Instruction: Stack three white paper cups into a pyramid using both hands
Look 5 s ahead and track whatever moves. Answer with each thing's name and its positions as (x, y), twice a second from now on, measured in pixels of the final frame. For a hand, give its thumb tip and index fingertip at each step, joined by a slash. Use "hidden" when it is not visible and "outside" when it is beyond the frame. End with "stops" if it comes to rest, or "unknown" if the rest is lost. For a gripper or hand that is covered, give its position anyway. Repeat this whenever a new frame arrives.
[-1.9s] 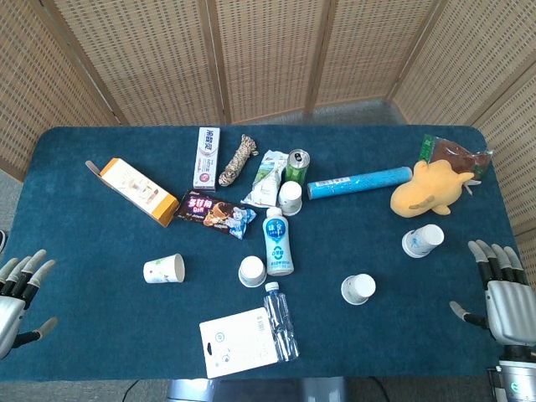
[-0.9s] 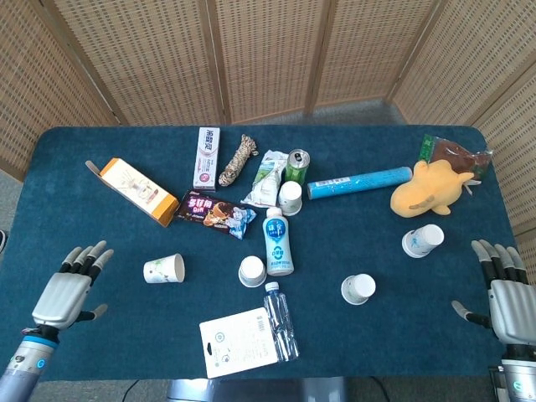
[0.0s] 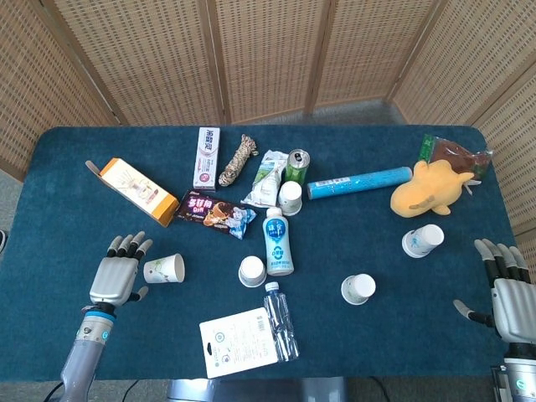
white paper cup: (165, 269) (165, 269) (164, 268) (154, 261) (140, 254) (141, 254) (145, 255) (149, 255) (164, 255) stops
left robot hand: (147, 289)/(151, 241) (152, 287)/(157, 252) (154, 283)/(158, 254) (146, 275)/(150, 248) (133, 267)/(142, 241) (131, 267)/(145, 242) (132, 267)/(147, 239) (135, 266)/(151, 237) (141, 263)/(157, 233) (144, 265)/(169, 227) (140, 273)/(163, 231)

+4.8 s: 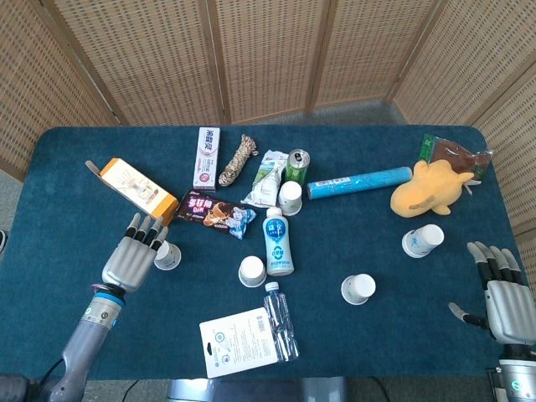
white paper cup: (165, 255) (165, 255) (165, 255) (163, 259) (177, 262) (197, 263) (214, 262) (221, 260) (229, 260) stops
left robot hand: (142, 270)/(166, 229) (137, 278)/(158, 234) (151, 275)/(171, 230) (154, 270)/(166, 240) (167, 272)/(178, 243) (188, 273)/(199, 244) (205, 273)/(217, 243) (212, 271)/(225, 242) (220, 272)/(234, 240) (204, 270)/(222, 228) (167, 265)/(186, 218)

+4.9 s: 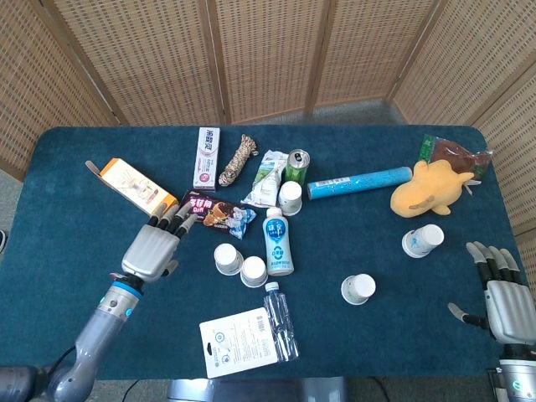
white paper cup: (358, 289) (358, 289) (358, 289) (358, 289) (358, 289) (358, 289) (358, 289) (356, 290) (348, 284) (314, 274) (274, 272)
left robot hand: (176, 263)/(195, 216) (132, 274)/(150, 224) (73, 296)/(77, 239) (60, 299)/(61, 241) (50, 301)/(49, 242) stops
right robot hand: (450, 305)/(468, 245) (447, 306)/(465, 245) (437, 311)/(451, 250) (416, 317)/(419, 256) (394, 317)/(388, 258) (375, 310)/(366, 254) (369, 305)/(362, 265) (364, 303)/(360, 271) (355, 298)/(351, 267) (322, 289)/(316, 256) (281, 286)/(272, 251)

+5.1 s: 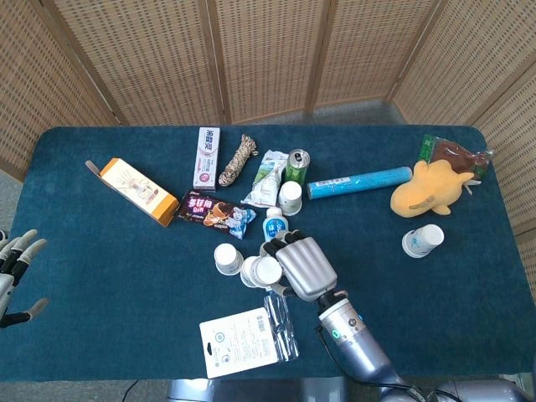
white paper cup: (265, 271) (253, 256) (246, 258) (243, 259) (239, 259) (238, 260) (243, 260) stops
right robot hand: (273, 286)/(263, 250) (263, 271)/(246, 235) (255, 273)/(237, 238) (251, 273)/(233, 238) (248, 273)/(229, 238) (246, 273)/(228, 239) (251, 275)/(230, 235) (253, 272)/(227, 221) (286, 249)/(276, 199) (350, 246)/(347, 197) (409, 265)/(418, 206)

